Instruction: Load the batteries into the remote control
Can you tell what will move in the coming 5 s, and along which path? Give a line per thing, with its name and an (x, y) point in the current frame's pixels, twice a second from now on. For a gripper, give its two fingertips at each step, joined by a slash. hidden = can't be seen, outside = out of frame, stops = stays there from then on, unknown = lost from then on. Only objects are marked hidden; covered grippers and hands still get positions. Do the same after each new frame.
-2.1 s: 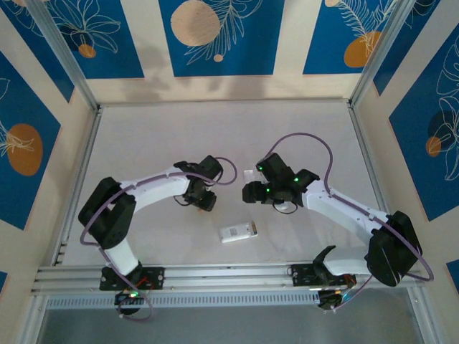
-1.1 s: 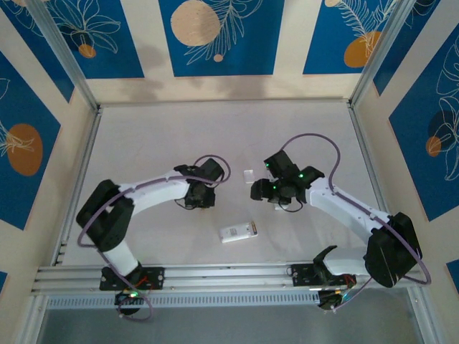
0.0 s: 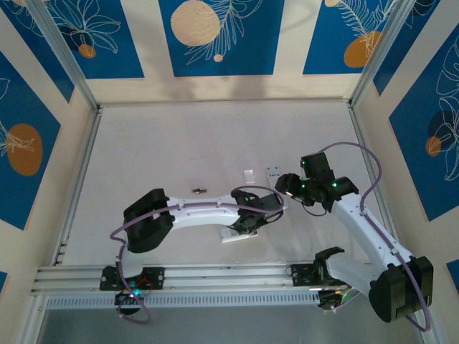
robot's left gripper: (248, 224)/(252, 222) (250, 227)/(254, 226) (229, 198)/(243, 195) (208, 213)/(228, 212) (205, 217)/(227, 217) (205, 218)/(227, 217) (204, 218)/(226, 218) (203, 220)/(225, 220) (214, 230)/(232, 230) stops
robot's right gripper: (280, 186)/(294, 193) (279, 187)/(293, 194) (258, 214)/(271, 214) (252, 231)/(259, 229) (249, 224)/(253, 223) (250, 221)/(253, 220) (252, 223)/(255, 222) (249, 225)/(256, 224) (251, 230)/(257, 229) stops

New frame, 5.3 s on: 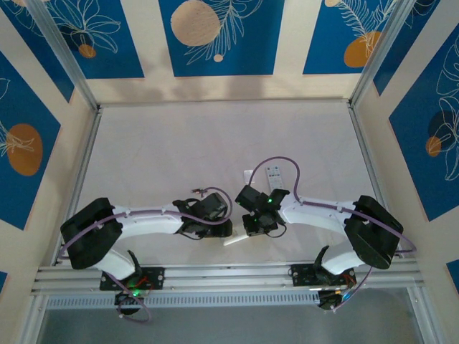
robot's right gripper: (251, 230)/(256, 229) (252, 230)/(255, 230) (253, 230)/(254, 229) (252, 229)/(254, 228) (252, 228)/(254, 228) (251, 228)/(255, 227) (256, 222)/(261, 221) (255, 226)/(260, 225) (255, 233)/(260, 232) (253, 231)/(258, 230) (252, 232)/(256, 231)

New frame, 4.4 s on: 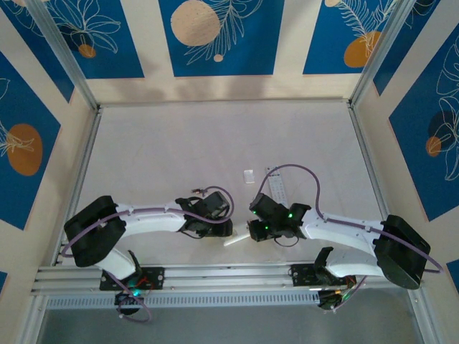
black and copper battery: (251, 228) hidden hidden hidden hidden hidden hidden hidden (251, 228) (248, 238) (248, 238)
black and copper battery: hidden hidden hidden hidden hidden hidden hidden hidden (254, 227) (251, 239) (251, 239)
robot's left gripper: (214, 231)/(228, 231) (214, 231)/(228, 231) (214, 231)/(228, 231) (215, 232)/(228, 231) (215, 232)/(228, 232) (215, 232)/(228, 232) (215, 232)/(228, 232) (215, 232)/(228, 231) (215, 232)/(228, 231) (211, 218)/(226, 220) (204, 211)/(221, 213)
robot's right gripper: (254, 232)/(258, 231) (252, 231)/(256, 230) (251, 231)/(255, 230) (252, 230)/(254, 230) (250, 229)/(255, 227) (250, 225)/(253, 224) (249, 226)/(251, 225) (251, 216)/(253, 216) (250, 223)/(251, 222) (252, 191)/(266, 190) (240, 172)/(252, 170)

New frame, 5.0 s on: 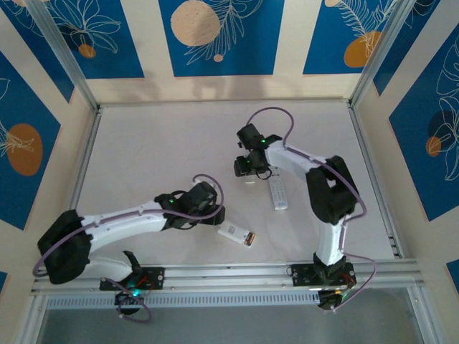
small white battery cover: (250, 177) (250, 164) (250, 156) (246, 165) (245, 166) hidden hidden (232, 201) (232, 201) hidden hidden
robot's left gripper: (204, 211)/(220, 213) (199, 196)/(220, 202) (245, 161)/(254, 190) (249, 152)/(256, 175) (250, 154)/(254, 170) (238, 186)/(238, 198) (236, 188)/(234, 208) (184, 136)/(205, 149) (174, 172)/(193, 172) stops
robot's right gripper: (240, 172)/(251, 170) (244, 171)/(245, 171) (248, 157)/(248, 157) (246, 162)/(246, 162) (262, 153)/(270, 155) (277, 159)/(287, 164) (278, 163)/(289, 168) (246, 184)/(261, 174) (230, 207)/(237, 190) (231, 207)/(235, 192) (232, 202)/(236, 190)

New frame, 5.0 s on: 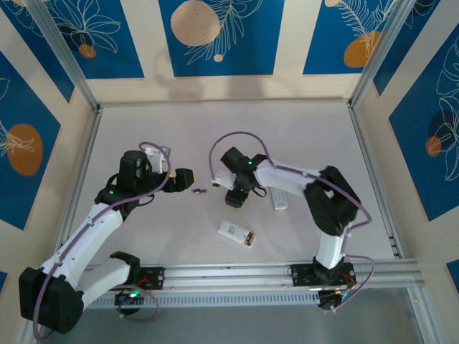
white remote control: (237, 234) (237, 234) (237, 234) (238, 234) (240, 235) (239, 235) (239, 235) (240, 235) (240, 236) (241, 227) (242, 219)
robot's right gripper: (232, 202)/(236, 190) (241, 230)/(248, 219) (246, 238)/(255, 229) (248, 241)/(256, 232) (245, 243)/(255, 236) (241, 243)/(253, 238) (239, 247)/(251, 243) (239, 248)/(251, 245) (240, 248)/(252, 244) (240, 245)/(252, 241) (244, 229)/(255, 225)

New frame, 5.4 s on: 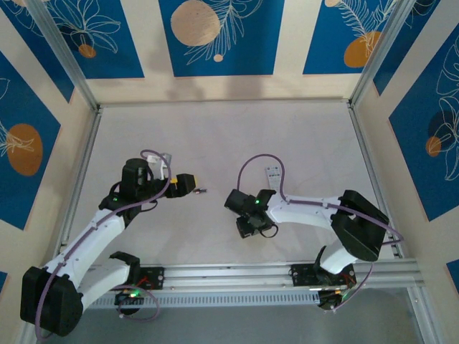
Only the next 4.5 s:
robot's left gripper: (178, 181)/(196, 179) (179, 181)/(196, 179) (202, 188)/(220, 192) (226, 195)/(242, 203) (229, 201)/(243, 208) (232, 203)/(243, 209) (231, 203)/(243, 209) (231, 204)/(243, 210) (230, 203)/(245, 209) (196, 181)/(216, 178)
robot's right gripper: (246, 230)/(259, 225) (244, 229)/(262, 222) (255, 229)/(271, 234) (255, 226)/(266, 232) (258, 222)/(265, 226) (261, 222)/(267, 225) (259, 227)/(269, 233) (254, 230)/(259, 233) (251, 228)/(259, 232) (238, 218)/(259, 217)

